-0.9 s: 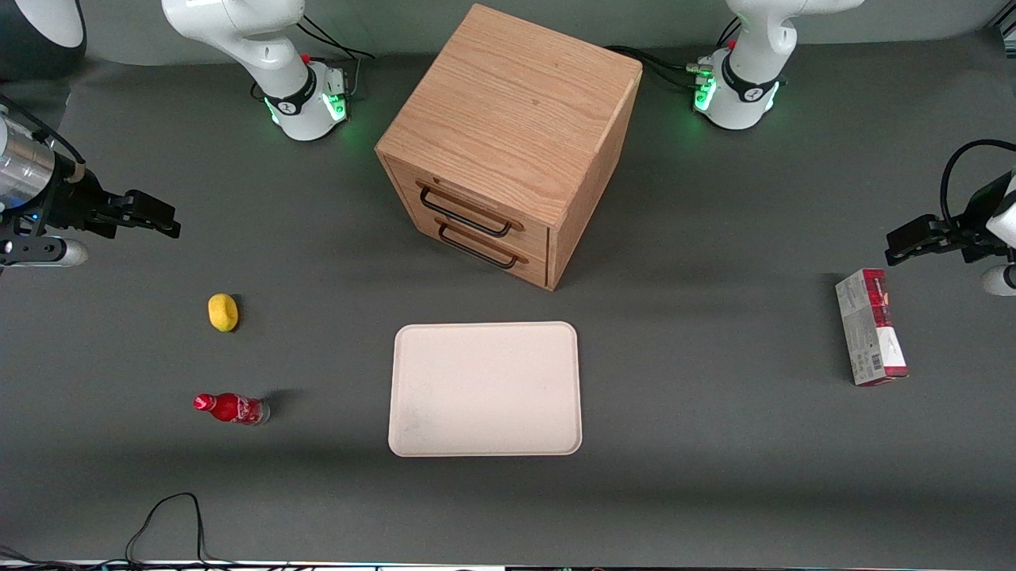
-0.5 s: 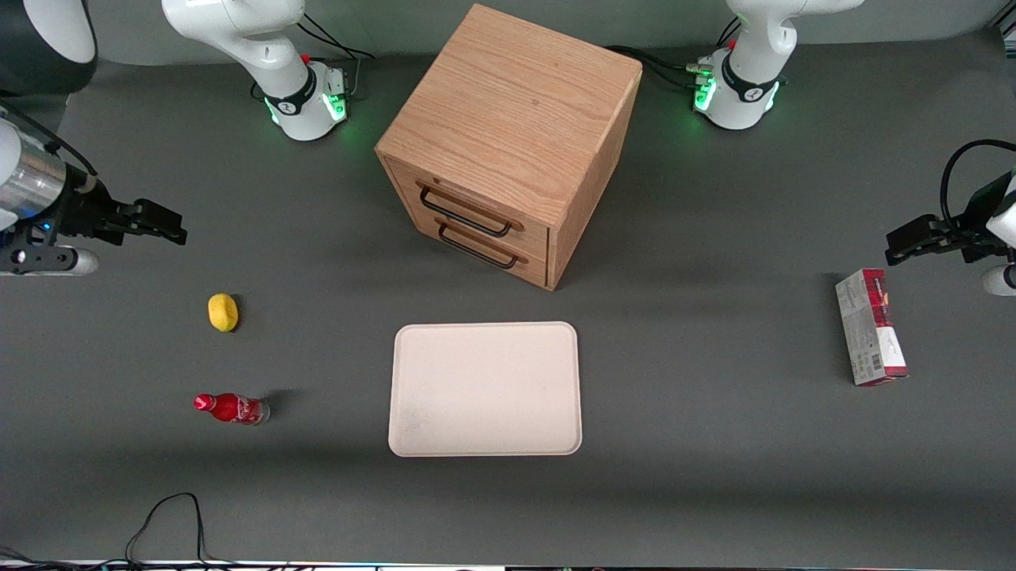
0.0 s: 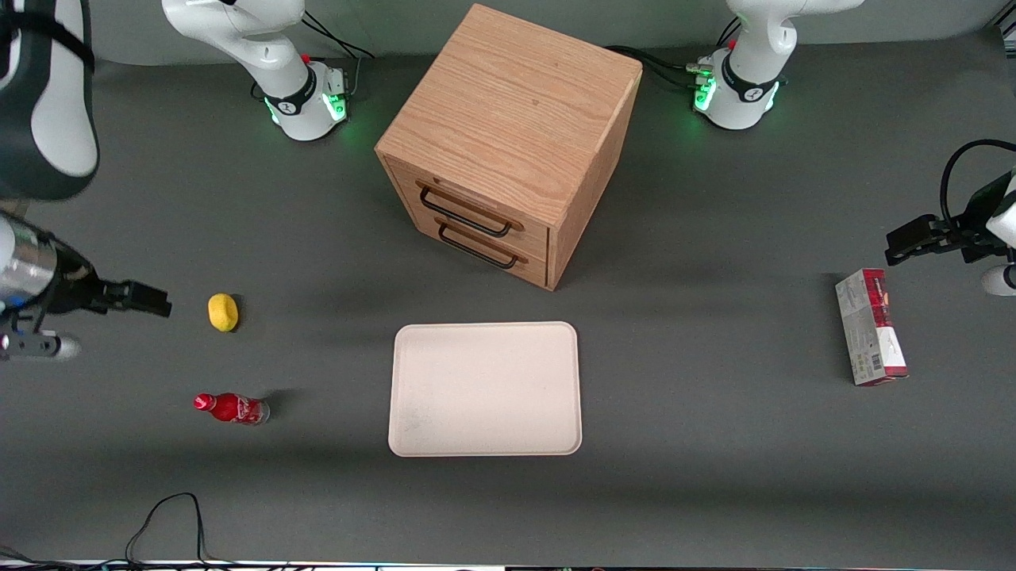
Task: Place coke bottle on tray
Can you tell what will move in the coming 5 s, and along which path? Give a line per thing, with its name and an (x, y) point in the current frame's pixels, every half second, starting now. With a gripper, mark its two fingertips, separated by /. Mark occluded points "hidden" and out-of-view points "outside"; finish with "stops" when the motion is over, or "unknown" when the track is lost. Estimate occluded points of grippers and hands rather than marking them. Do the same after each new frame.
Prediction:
red coke bottle: (233, 409) (233, 409) (233, 409) (233, 409) (233, 410) (215, 398) (176, 372) (232, 348) (322, 387) (390, 418) (406, 429)
gripper: (112, 304)/(169, 306) (158, 393)/(210, 390) (178, 403)/(228, 399) (186, 405)/(233, 401) (205, 406)/(225, 405) (204, 412)/(222, 411) (143, 367)/(164, 368) (197, 333)/(219, 337) (308, 372)/(329, 376) (371, 409)/(391, 412) (383, 420)/(401, 424)

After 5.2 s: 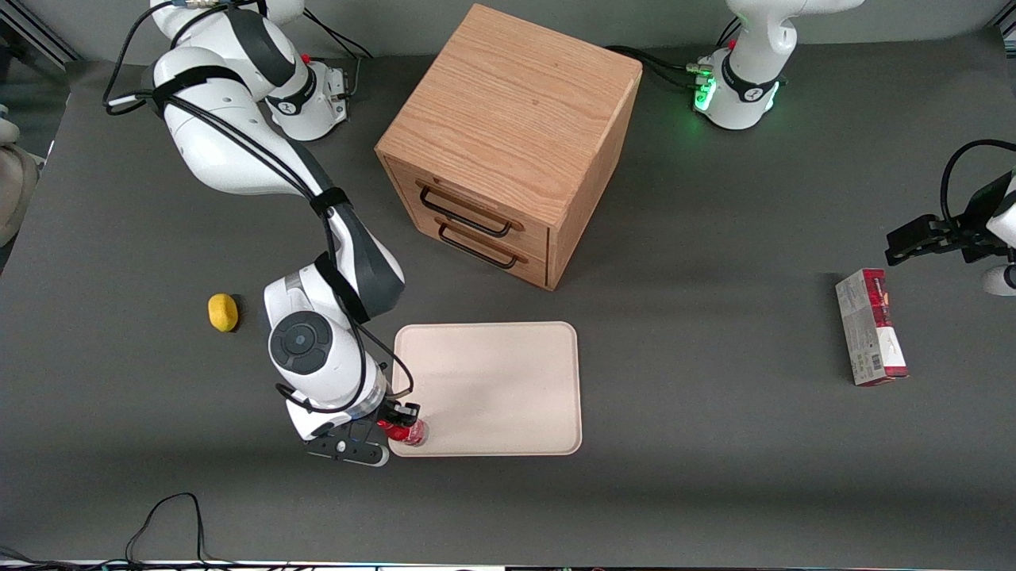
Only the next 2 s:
gripper: (384, 420)/(402, 423) (377, 420)/(414, 427) (322, 416)/(373, 427) (163, 334)/(220, 340) (100, 265)/(157, 269)

